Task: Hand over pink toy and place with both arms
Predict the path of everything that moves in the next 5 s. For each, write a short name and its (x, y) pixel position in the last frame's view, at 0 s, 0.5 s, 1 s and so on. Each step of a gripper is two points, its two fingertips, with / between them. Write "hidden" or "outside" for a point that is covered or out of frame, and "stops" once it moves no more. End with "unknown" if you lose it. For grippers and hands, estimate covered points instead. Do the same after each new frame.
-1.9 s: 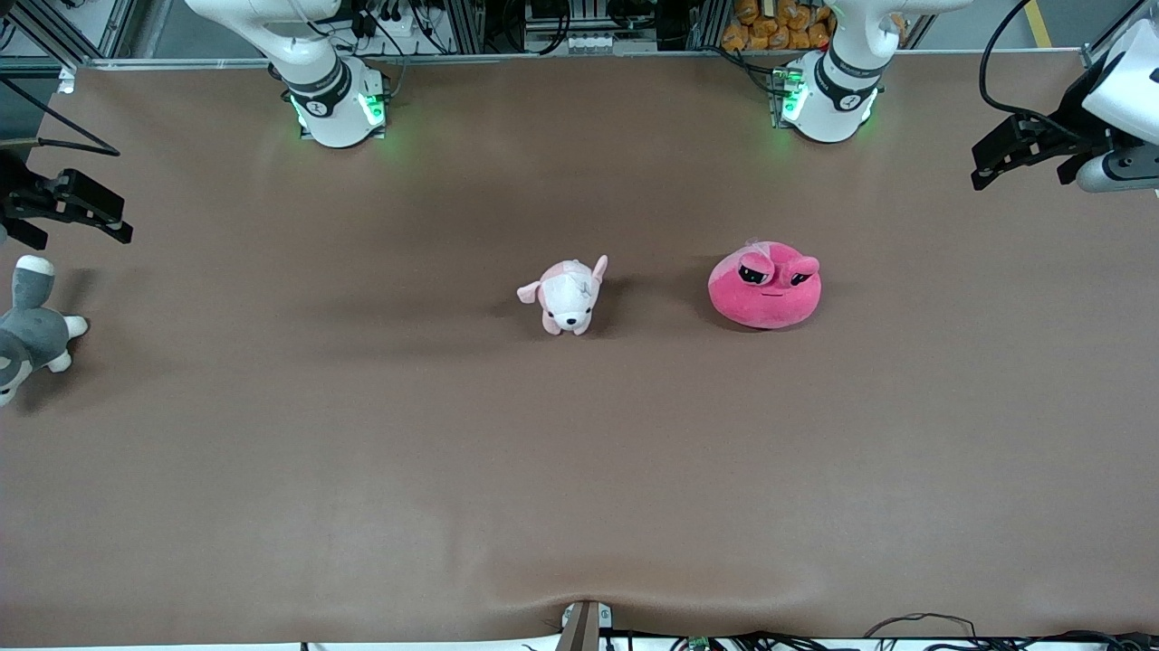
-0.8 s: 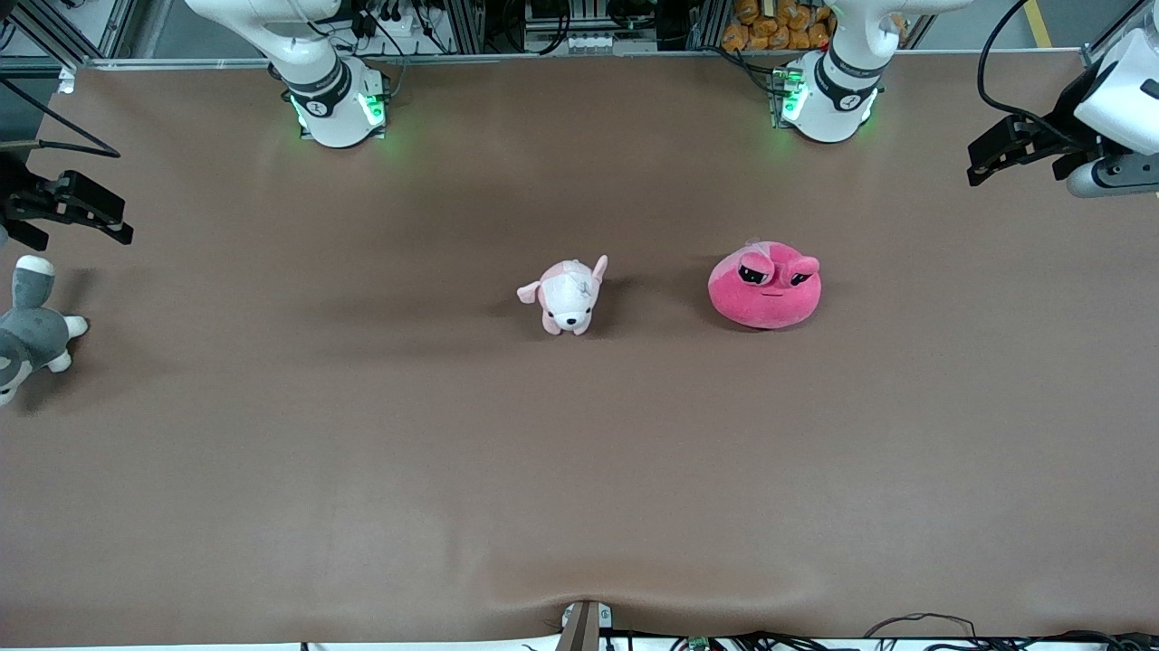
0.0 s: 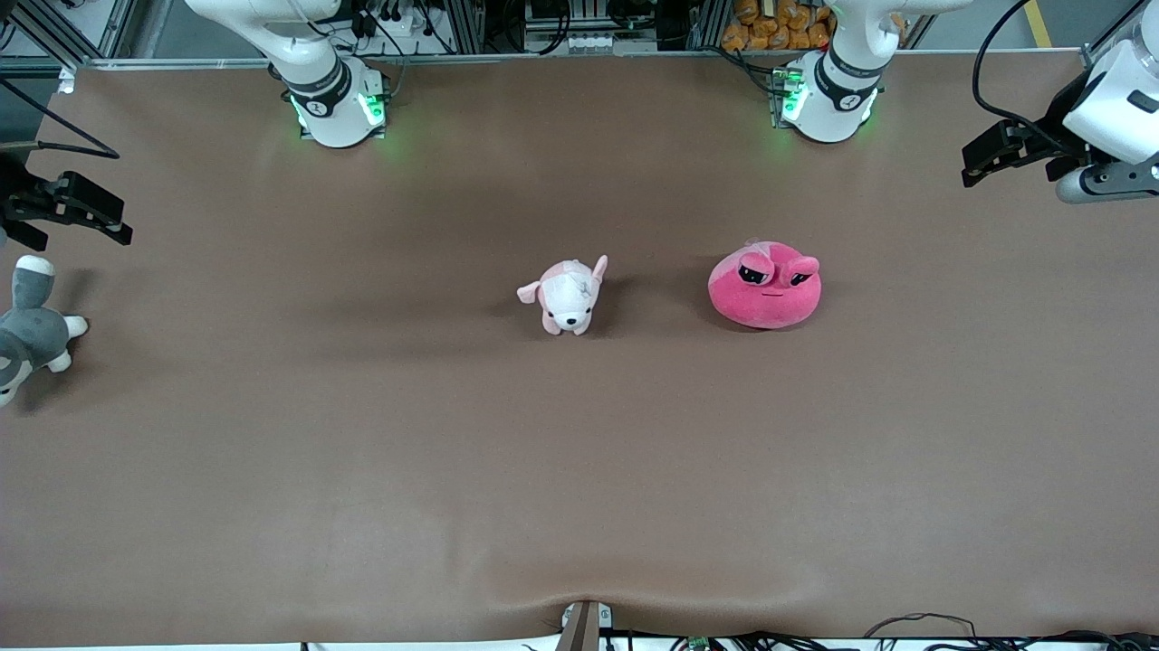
robot's left gripper: (969, 179)/(1047, 170) (967, 180)/(1045, 171) (964, 180)/(1041, 172) (956, 184)/(1032, 174) (922, 205)/(992, 189) (901, 229)/(961, 205) (873, 235)/(923, 201) (817, 265)/(857, 222) (766, 287)/(794, 238) (707, 311)/(718, 259) (724, 304)/(716, 251)

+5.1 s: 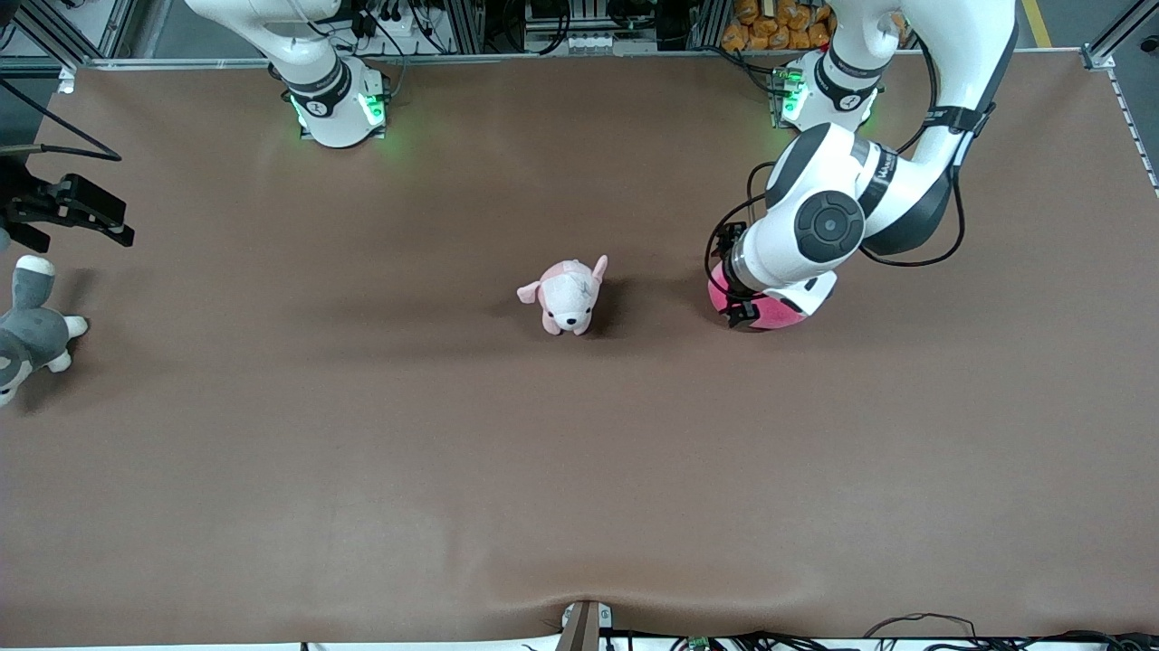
pink plush toy: (764, 286) (764, 286) (764, 286) (764, 286) (764, 286) (764, 286) (764, 286) (764, 285) (763, 288) (703, 263) (618, 260)
robot's left gripper: (728, 301)/(719, 248) (743, 277)/(737, 226) (749, 261)/(750, 209) (755, 265)/(757, 214) (764, 269)/(766, 218) (773, 271)/(774, 224) (803, 276)/(804, 231) (808, 264)/(808, 241) (808, 262)/(808, 255) (756, 235)/(756, 228) (659, 212)/(657, 204)
robot's right gripper: (50, 244)/(128, 238) (54, 247)/(131, 241) (47, 258)/(125, 254) (40, 295)/(120, 292) (48, 307)/(127, 308) (153, 282)/(209, 313) (275, 246)/(293, 304) (367, 234)/(373, 299) (375, 237)/(377, 303) (397, 231)/(399, 298) (430, 234)/(425, 301)

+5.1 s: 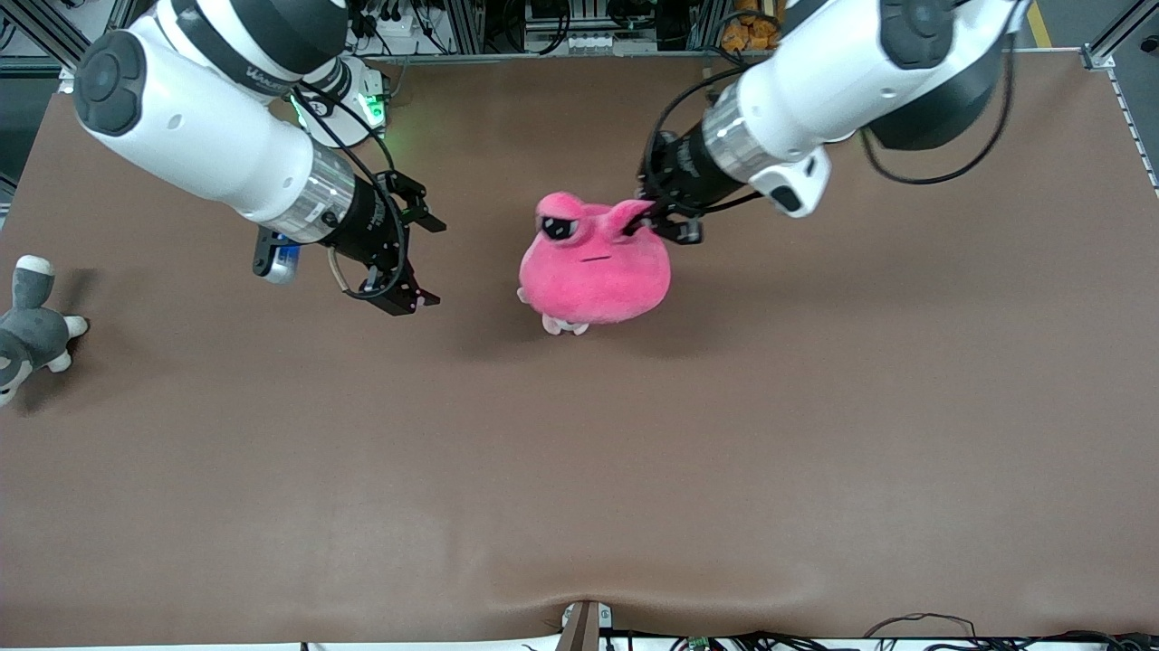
pink plush toy: (594, 262) (527, 266) (529, 271) (527, 261) (525, 266) (507, 287) (407, 339) (314, 361) (254, 381) (247, 388) (243, 398)
robot's left gripper: (632, 218)/(630, 210) (564, 223)/(561, 215) (556, 222)/(553, 214) (555, 222)/(552, 214) (554, 223)/(551, 215) (555, 227)/(552, 218) (616, 259)/(600, 207) (763, 268)/(778, 204) (877, 287)/(917, 234) (953, 289)/(1009, 248) (990, 265)/(1060, 237)
robot's right gripper: (440, 231)/(434, 299) (473, 227)/(463, 294) (482, 235)/(473, 288) (490, 207)/(490, 271) (491, 223)/(491, 266) (494, 258)/(493, 270) (372, 310)/(369, 319) (187, 321)/(185, 331) (212, 365)/(212, 372) (198, 362)/(195, 387) (144, 350)/(134, 410)

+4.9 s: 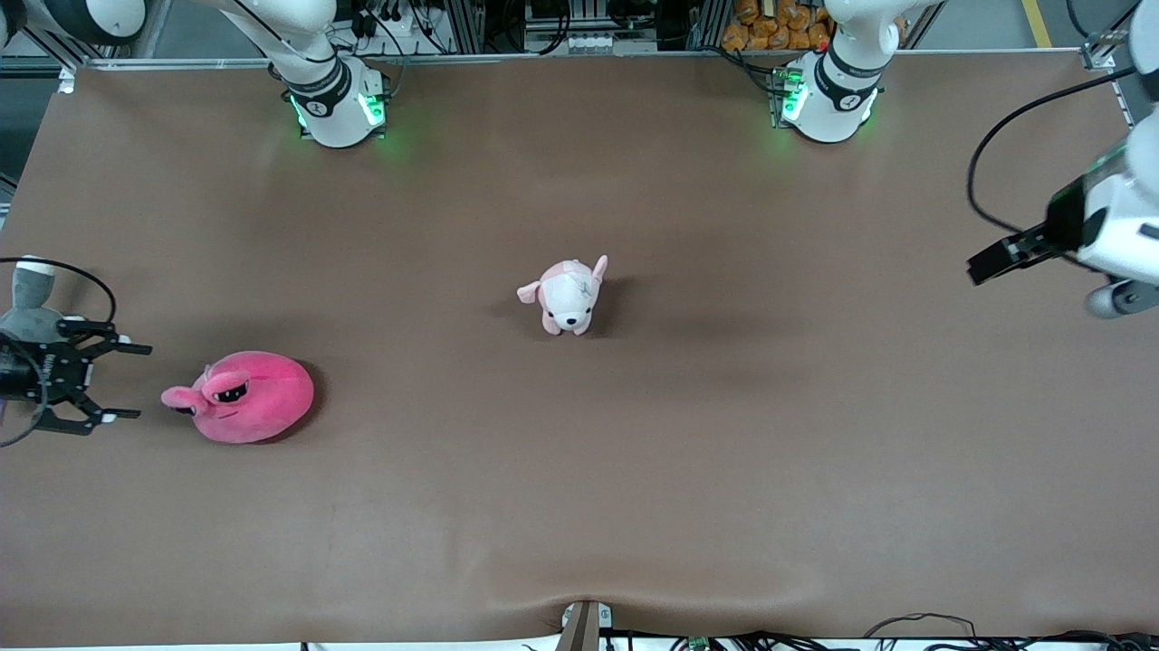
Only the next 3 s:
robot's left gripper: (981, 272)/(1051, 243) (992, 201)/(1064, 178) (963, 161)/(1036, 142) (959, 163)/(1032, 146) (970, 161)/(1047, 152) (971, 161)/(1049, 153) (976, 169)/(1055, 162)
robot's right gripper: (150, 351)/(140, 410) (166, 334)/(178, 392) (134, 267)/(213, 285) (60, 252)/(133, 254) (75, 238)/(150, 240) stops

